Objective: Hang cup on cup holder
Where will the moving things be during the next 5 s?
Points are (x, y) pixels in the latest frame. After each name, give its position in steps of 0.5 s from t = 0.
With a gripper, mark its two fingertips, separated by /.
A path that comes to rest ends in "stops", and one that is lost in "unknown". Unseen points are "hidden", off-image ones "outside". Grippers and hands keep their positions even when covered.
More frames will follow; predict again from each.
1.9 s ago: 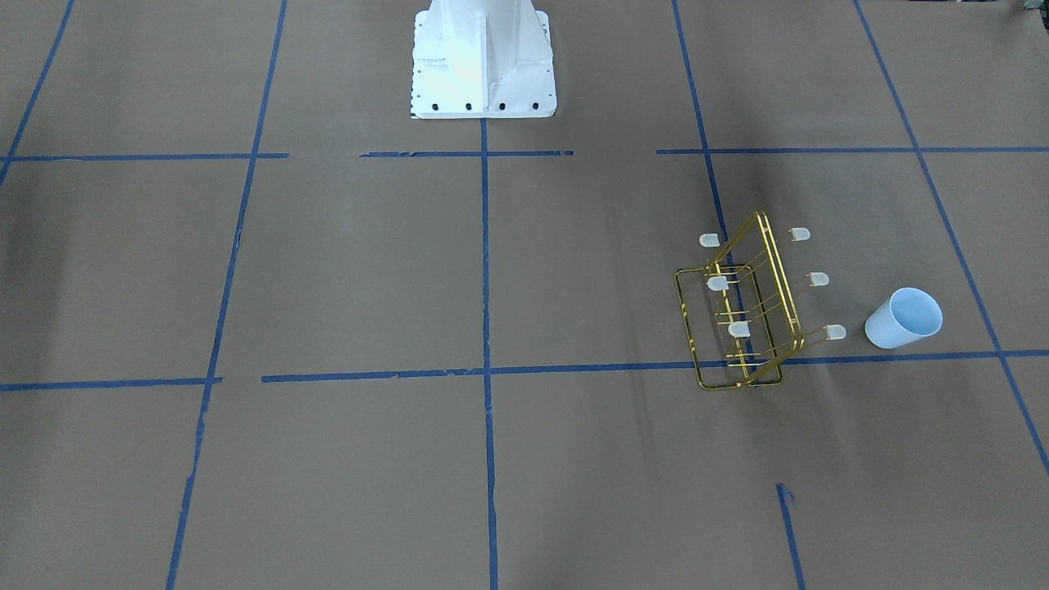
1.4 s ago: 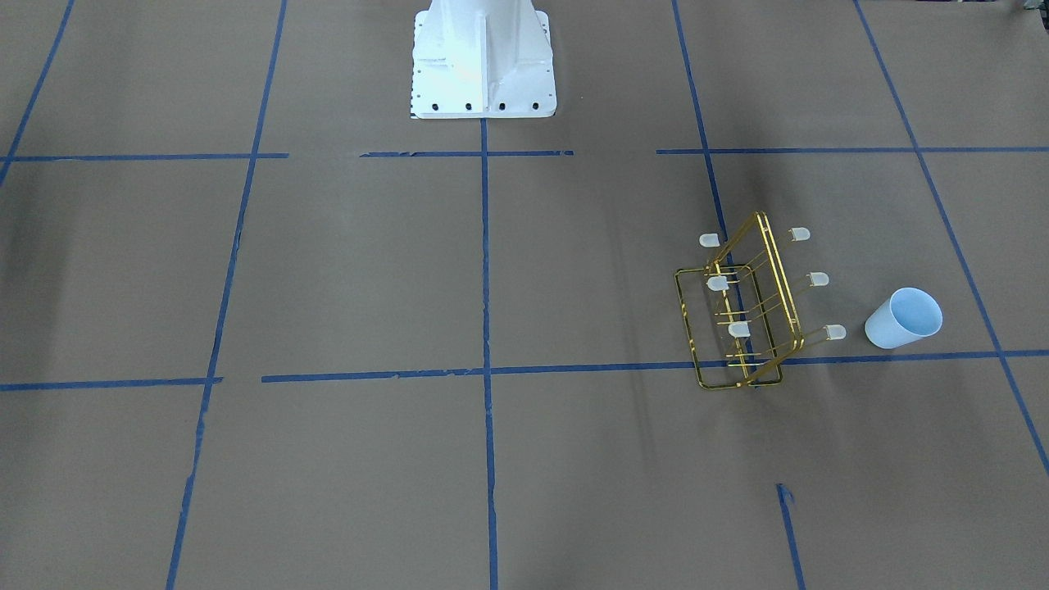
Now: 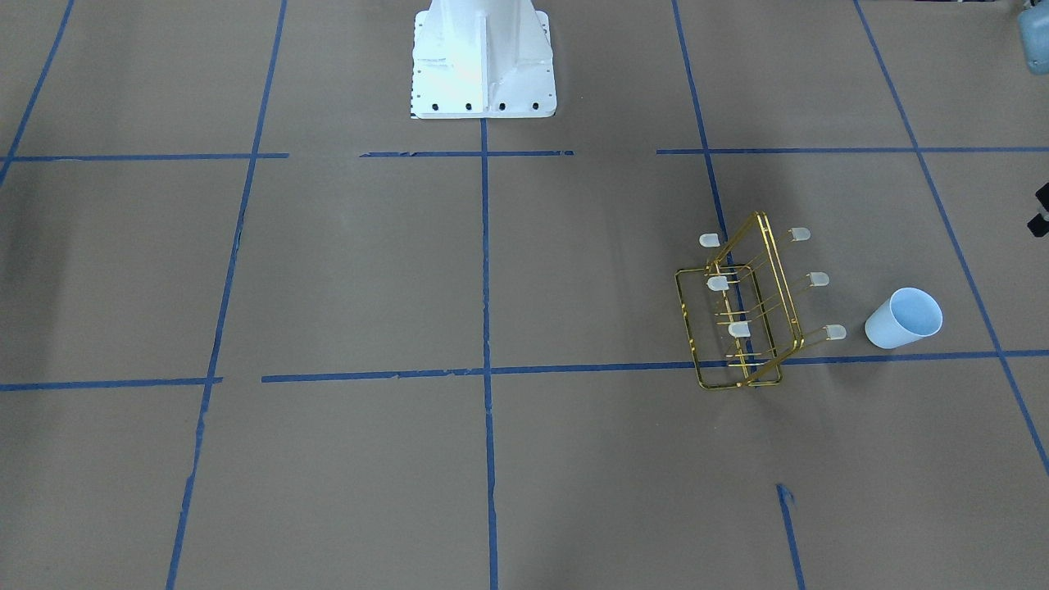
robot's left gripper: outside/(1035, 231) (1010, 245)/(946, 248) (976, 244)/(918, 251) (941, 251)/(890, 262) (949, 259)/(903, 272) (952, 268)/(907, 282) (938, 279)/(895, 295) (926, 294)/(882, 311) (923, 303)/(880, 321) (916, 316)/(874, 334) (916, 318)/(873, 338)

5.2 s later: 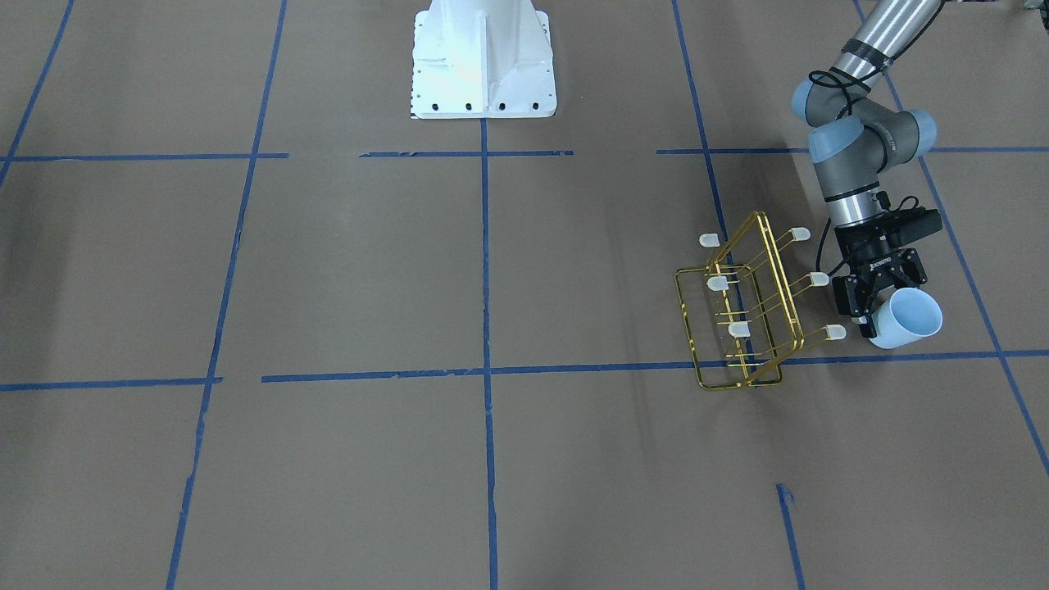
light blue cup: (903, 318) (905, 318) (907, 318) (912, 320) (919, 319) (944, 300) (960, 270) (965, 228) (970, 186) (964, 175) (954, 176)
robot's left gripper: (915, 318)/(872, 338) (919, 318)/(876, 338) (922, 319)/(879, 339) (921, 321)/(880, 341) (926, 330)/(896, 345) (953, 325)/(921, 339) (960, 286)/(932, 287) (950, 244)/(951, 225) (937, 206)/(976, 177) (922, 192)/(981, 168) (916, 186)/(985, 172)

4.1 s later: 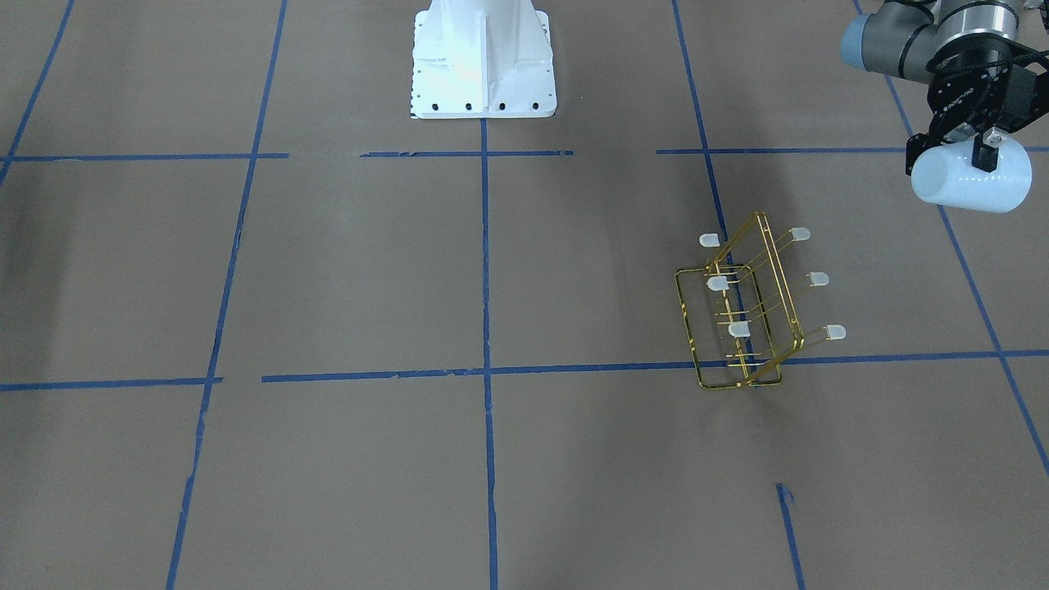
light blue cup: (972, 174) (961, 175) (951, 176) (936, 179) (911, 187) (885, 195) (854, 204) (828, 211) (813, 213) (809, 215) (796, 229)
robot's left gripper: (933, 200)/(979, 171) (920, 190)/(983, 169) (916, 184)/(987, 173) (905, 186)/(975, 180) (889, 200)/(952, 195) (864, 204)/(922, 198) (833, 212)/(887, 206) (807, 216)/(859, 212) (793, 220)/(844, 216) (788, 221)/(839, 217) (786, 223)/(836, 219)

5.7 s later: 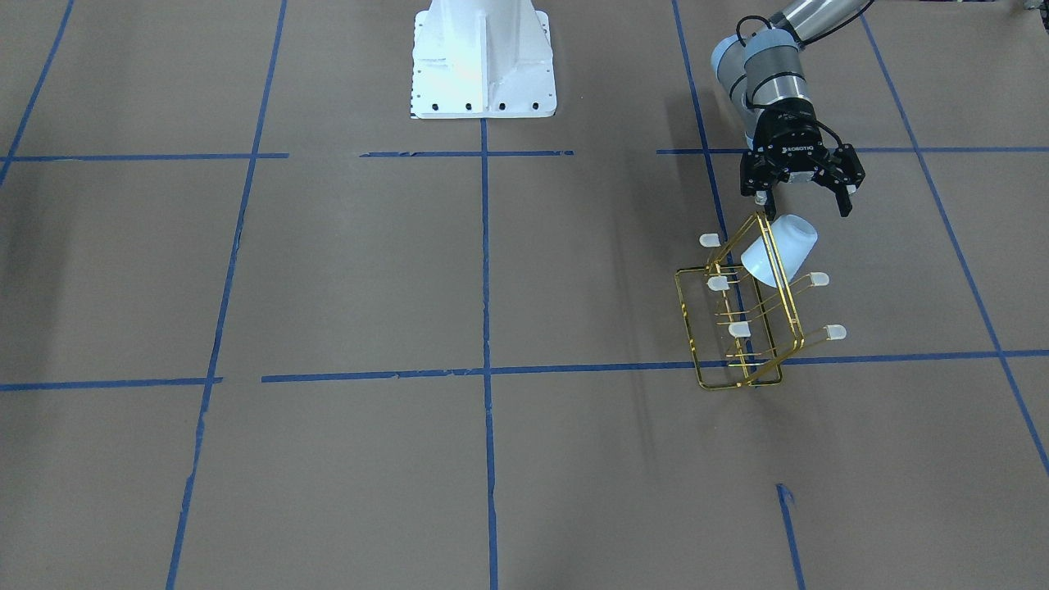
robot's left gripper: (775, 218)/(844, 214) (778, 212)/(849, 208) (795, 193)/(872, 187) (794, 194)/(871, 177) (823, 199)/(894, 164) (888, 216)/(953, 169) (964, 246)/(1005, 211) (1018, 251)/(1023, 237) outside outside outside

